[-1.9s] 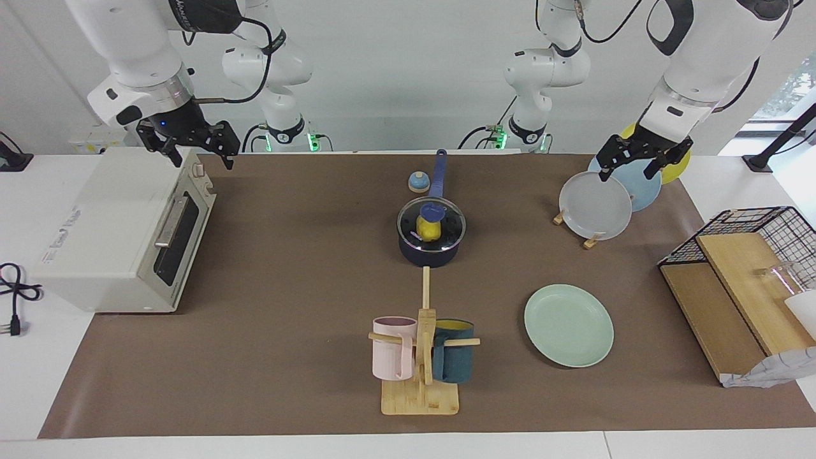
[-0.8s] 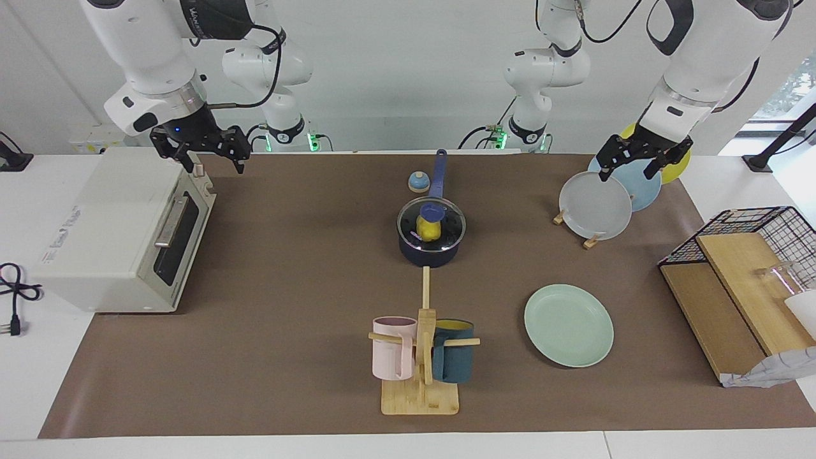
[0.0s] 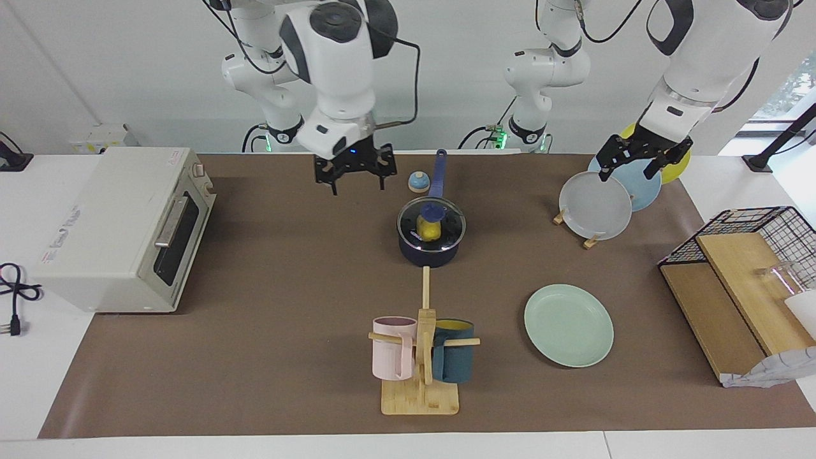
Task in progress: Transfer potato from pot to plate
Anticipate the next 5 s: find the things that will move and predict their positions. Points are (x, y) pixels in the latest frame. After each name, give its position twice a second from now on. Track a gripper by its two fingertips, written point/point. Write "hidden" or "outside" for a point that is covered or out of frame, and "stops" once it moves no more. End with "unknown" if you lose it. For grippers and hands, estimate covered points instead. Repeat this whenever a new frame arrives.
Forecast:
glass lid with blue knob: (431, 224) (431, 224) (431, 224) (431, 224) (431, 224) (410, 220) (306, 250) (259, 262) stops
robot's left gripper: (605, 178)/(647, 175) (605, 178)/(647, 175) (605, 178)/(647, 175) (605, 178)/(647, 175) (605, 178)/(647, 175) (605, 178)/(647, 175) (605, 178)/(647, 175) (597, 178)/(639, 176) (519, 172)/(559, 168) (433, 209)/(468, 204) (424, 228)/(455, 221)
robot's right gripper: (370, 204)/(412, 200) (420, 216)/(457, 211) (417, 218)/(451, 213) (418, 217)/(450, 212) (421, 218)/(444, 214) (401, 209)/(426, 205) (284, 242)/(313, 237) (241, 257)/(268, 251) (244, 250)/(269, 245) (233, 245)/(270, 238) (197, 194)/(244, 189)

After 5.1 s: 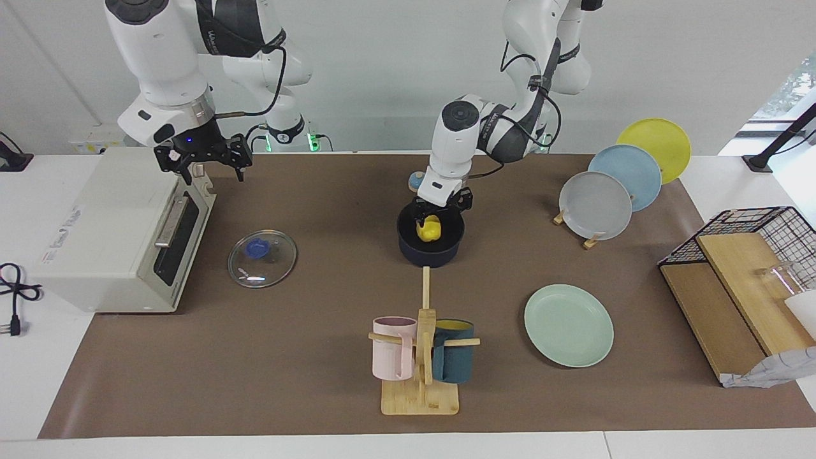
yellow potato: (428, 227) (428, 227) (428, 227) (429, 225) (431, 223) (460, 218) (550, 279) (574, 323) stops
robot's left gripper: (421, 227)/(453, 221) (412, 230)/(442, 224) (409, 228)/(440, 222) (414, 228)/(433, 224) (416, 226)/(435, 222) (463, 217)/(485, 211) (559, 269)/(583, 266) (565, 319)/(587, 317) (562, 316)/(592, 316) (596, 269)/(638, 266) (609, 185)/(652, 181)
robot's right gripper: (192, 182)/(240, 179) (187, 167)/(235, 166) (184, 168)/(231, 168) (178, 168)/(226, 168) (177, 167)/(225, 167) (177, 166)/(225, 166) (175, 168)/(223, 168) (174, 169)/(222, 169) (173, 169)/(222, 169) (183, 169)/(229, 167) (180, 169)/(227, 167)

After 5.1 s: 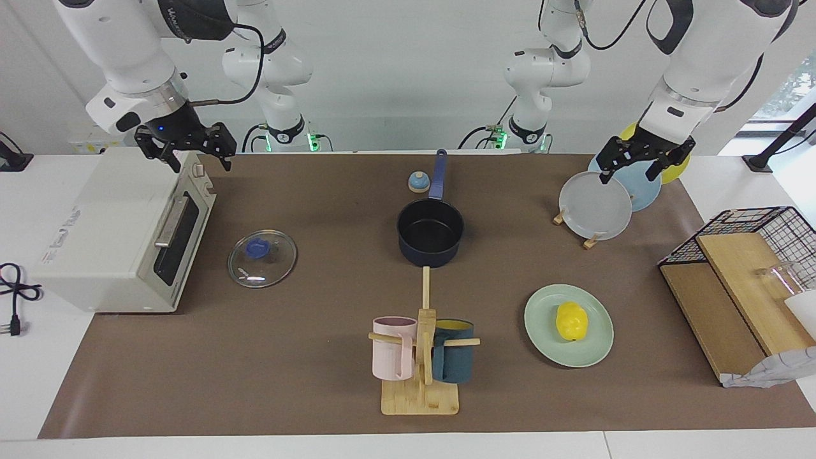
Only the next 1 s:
robot's left gripper: (606, 181)/(649, 177) (592, 183)/(633, 179) (589, 178)/(630, 175)

